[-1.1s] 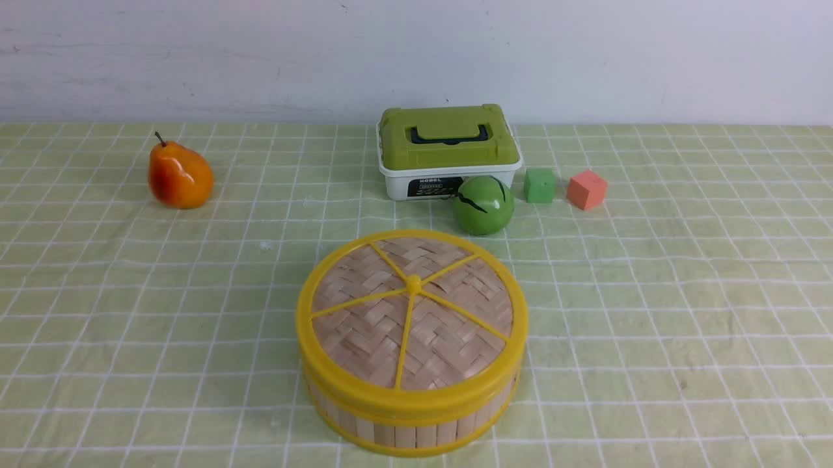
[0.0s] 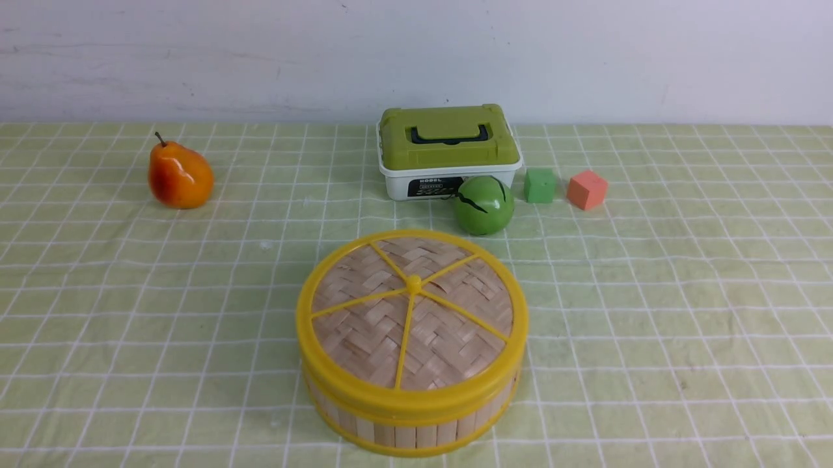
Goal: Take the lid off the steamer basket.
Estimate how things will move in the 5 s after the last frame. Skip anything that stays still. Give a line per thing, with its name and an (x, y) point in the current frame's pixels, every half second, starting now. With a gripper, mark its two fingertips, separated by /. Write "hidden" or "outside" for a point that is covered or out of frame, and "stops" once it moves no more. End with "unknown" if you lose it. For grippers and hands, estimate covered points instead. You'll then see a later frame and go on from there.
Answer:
yellow-rimmed woven steamer lid: (413, 321) (413, 321) (413, 321) (413, 321) (413, 321) (413, 321) (419, 322) (427, 324) (434, 325) (590, 225) (664, 336)
robot's right gripper: outside outside outside outside outside (786, 274)/(789, 272) (501, 252)/(514, 241) (394, 292)/(424, 269) (412, 286)/(420, 280) (601, 169)/(611, 164) (656, 298)/(666, 295)

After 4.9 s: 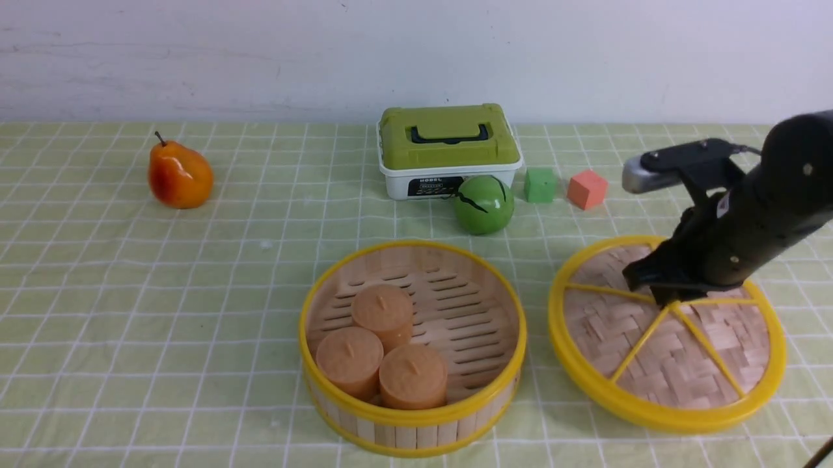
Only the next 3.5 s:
yellow-rimmed woven steamer lid: (666, 333) (649, 359) stops
robot's right gripper: (660, 291)/(670, 289) (652, 284)/(687, 277) outside outside outside outside outside outside

